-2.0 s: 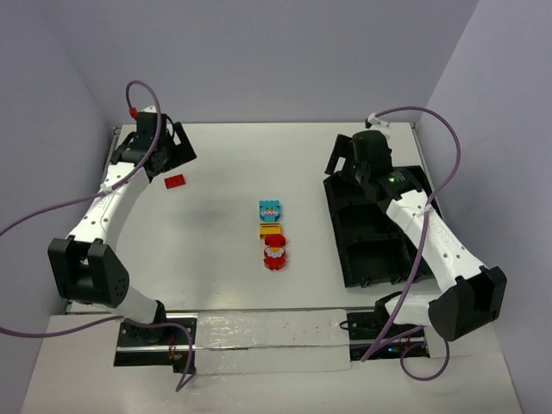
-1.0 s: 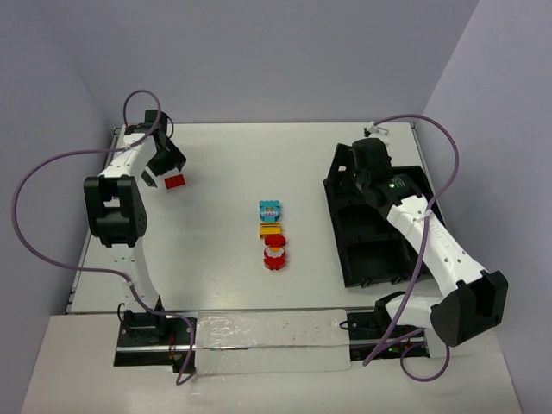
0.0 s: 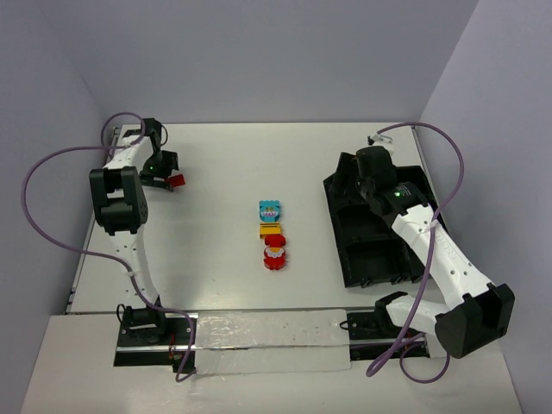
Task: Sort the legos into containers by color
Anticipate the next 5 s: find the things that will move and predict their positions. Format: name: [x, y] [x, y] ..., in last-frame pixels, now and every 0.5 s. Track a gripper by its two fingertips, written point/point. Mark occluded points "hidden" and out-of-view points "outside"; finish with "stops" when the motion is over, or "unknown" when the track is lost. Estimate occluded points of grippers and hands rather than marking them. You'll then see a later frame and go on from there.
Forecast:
red rectangular lego brick: [175, 181] [185, 175] [245, 162] [302, 171] [308, 171] [312, 168] [317, 166] [334, 172] [351, 187] [351, 192] [351, 192]
robot's left gripper: [171, 191]/[176, 171] [174, 180]/[177, 173] [254, 155]/[263, 152] [300, 169]/[308, 168] [306, 170]/[313, 167] [310, 165]/[316, 162] [308, 164]/[317, 160] [264, 154]/[287, 144] [242, 204]/[269, 200] [232, 200]/[260, 196] [201, 185]/[229, 175]
robot's right gripper: [336, 182]/[365, 189] [334, 184]/[363, 191] [340, 180]/[370, 188] [325, 185]/[353, 187] [311, 173]/[334, 178] [307, 176]/[322, 179] [309, 173]/[314, 175] [352, 175]/[358, 178] [348, 176]/[365, 184] [324, 177]/[344, 180] [277, 221]/[301, 221]

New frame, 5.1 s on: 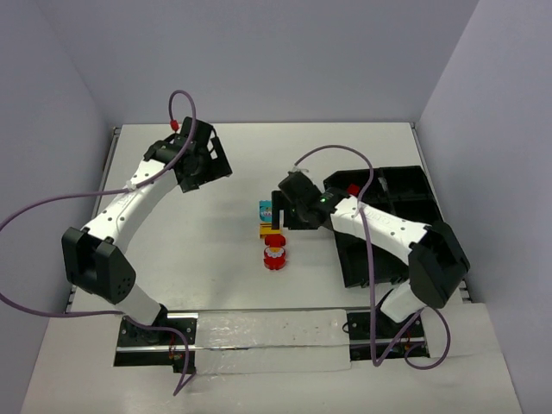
small red square lego brick: [274, 247] [274, 247] [274, 246] [275, 239] [276, 226] [277, 205] [275, 204] [276, 204] [274, 204] stops
red lego with flower print: [274, 254] [274, 254] [273, 254] [273, 247] [274, 235] [274, 214] [273, 213] [273, 213] [272, 214] stops
red curved lego piece: [274, 263] [274, 263] [273, 263] [272, 257] [272, 245] [271, 223] [269, 222] [270, 222] [268, 223] stops
robot's left gripper: [199, 186]/[227, 175] [200, 192]/[227, 181] [201, 194]/[228, 183] [204, 206]/[231, 196] [223, 214]/[247, 205] [248, 221]/[265, 213] [259, 217]/[273, 210] [266, 210]/[271, 207] [264, 214]/[269, 211] stops
robot's right gripper: [274, 225]/[298, 225] [264, 245]/[288, 246] [270, 244]/[280, 244] [268, 232]/[278, 233] [273, 221]/[283, 223] [273, 201]/[283, 204] [271, 200]/[281, 203] [272, 198]/[282, 202] [288, 182]/[297, 187] [283, 178]/[301, 189] [262, 199]/[280, 205]

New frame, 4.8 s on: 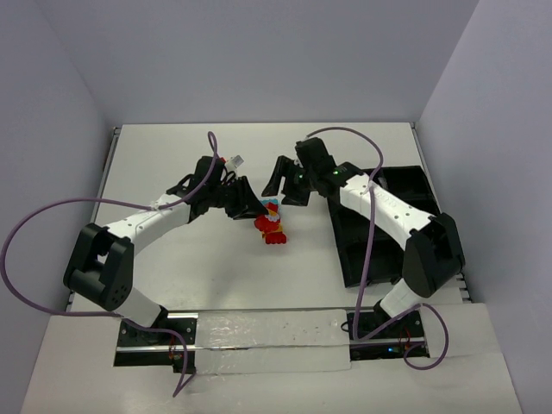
small red square lego brick: [272, 207] [272, 206] [271, 206] [282, 193] [328, 178] [344, 182] [341, 192] stops
red lego with flower print: [269, 216] [268, 215] [268, 216] [269, 214] [267, 212] [268, 209] [272, 207] [283, 205] [286, 197] [285, 190] [283, 187]
red curved lego piece: [266, 224] [265, 223] [264, 224] [265, 223] [263, 221] [264, 217] [268, 215] [278, 214] [281, 207] [279, 200] [277, 198]
robot's left gripper: [261, 215]/[267, 212] [260, 212]/[266, 210] [260, 213]/[266, 211] [260, 212]/[266, 209] [258, 211]/[264, 208] [259, 205]/[265, 203] [264, 204]/[270, 201] [276, 199]/[280, 198] [281, 191]/[283, 191] [279, 183]/[281, 184] [277, 181]/[279, 182]
robot's right gripper: [264, 194]/[282, 201] [264, 203]/[280, 209] [264, 204]/[273, 208] [277, 188]/[284, 193] [322, 171]/[331, 175] [350, 170]/[365, 178] [324, 173]/[337, 178] [296, 186]/[305, 182] [292, 197]/[298, 191] [288, 200]/[290, 197] [286, 197]/[287, 195]

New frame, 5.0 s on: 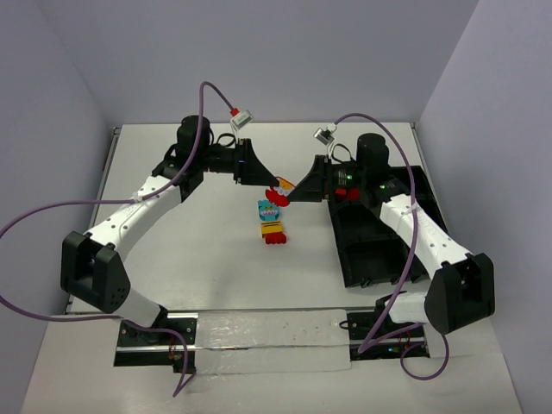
red lego with flower print: [283, 187] [282, 188] [281, 186] [281, 185] [281, 184] [281, 183] [307, 152] [353, 159] [355, 185] [355, 191] [355, 191]
red curved lego piece: [277, 198] [277, 199] [276, 197] [276, 195] [276, 195] [276, 194] [275, 202] [275, 204] [276, 193] [282, 189] [286, 188]
robot's left gripper: [277, 181]/[279, 182] [278, 182]/[279, 183] [269, 179]/[276, 180] [261, 191]/[266, 191] [269, 190]/[271, 190] [272, 191]/[273, 191] [271, 197]/[273, 197] [270, 199]/[272, 199] [268, 189]/[272, 188] [276, 183]/[280, 182] [282, 185]/[284, 184]
robot's right gripper: [286, 197]/[287, 195] [283, 194]/[284, 193] [282, 192]/[283, 191] [282, 191]/[283, 190] [282, 190]/[283, 189] [281, 189]/[282, 189] [302, 156]/[305, 159] [346, 159]/[354, 164] [351, 173]/[363, 178] [342, 172]/[356, 179] [310, 171]/[317, 169]

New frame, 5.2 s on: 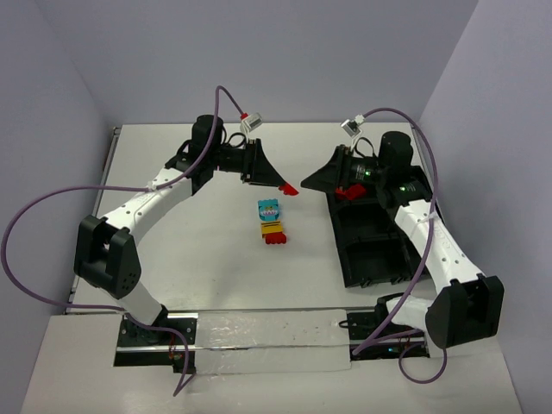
red curved lego piece: [287, 188] [286, 184] [285, 180] [296, 173] [322, 178] [348, 184] [368, 189] stops
robot's left gripper: [283, 183]/[285, 182] [283, 180]/[286, 179] [283, 180]/[285, 179] [262, 178]/[275, 176] [244, 191]/[269, 187] [241, 196]/[267, 192] [241, 197]/[267, 193] [232, 199]/[259, 194] [225, 203]/[251, 196] stops
robot's right gripper: [301, 183]/[306, 179] [290, 194]/[294, 189] [288, 190]/[289, 189] [296, 178]/[302, 179] [347, 183]/[356, 187] [364, 183]/[375, 188] [353, 166]/[371, 173] [284, 211]/[301, 209] [264, 236]/[284, 231] [262, 241]/[282, 237] [264, 249]/[275, 245]

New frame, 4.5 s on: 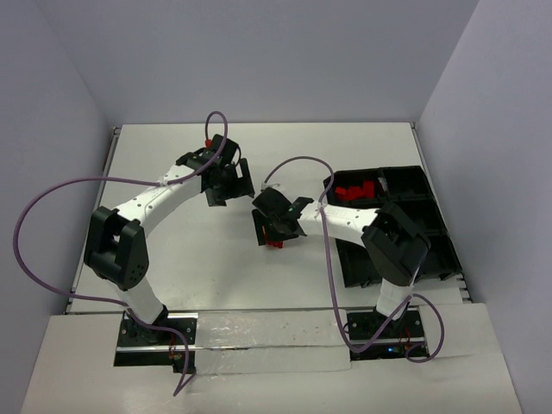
red rounded lego brick: [274, 242] [275, 245] [273, 231] [319, 205] [364, 190] hidden hidden [368, 190] stops
robot's right gripper: [262, 241]/[282, 237] [264, 249]/[275, 245] [269, 243]/[276, 240] [336, 186]/[344, 187] [366, 184]/[375, 188] [357, 171]/[374, 177] [274, 210]/[293, 205] [260, 218]/[280, 214] [263, 219]/[277, 217] [265, 218]/[274, 217] [263, 216]/[272, 215]

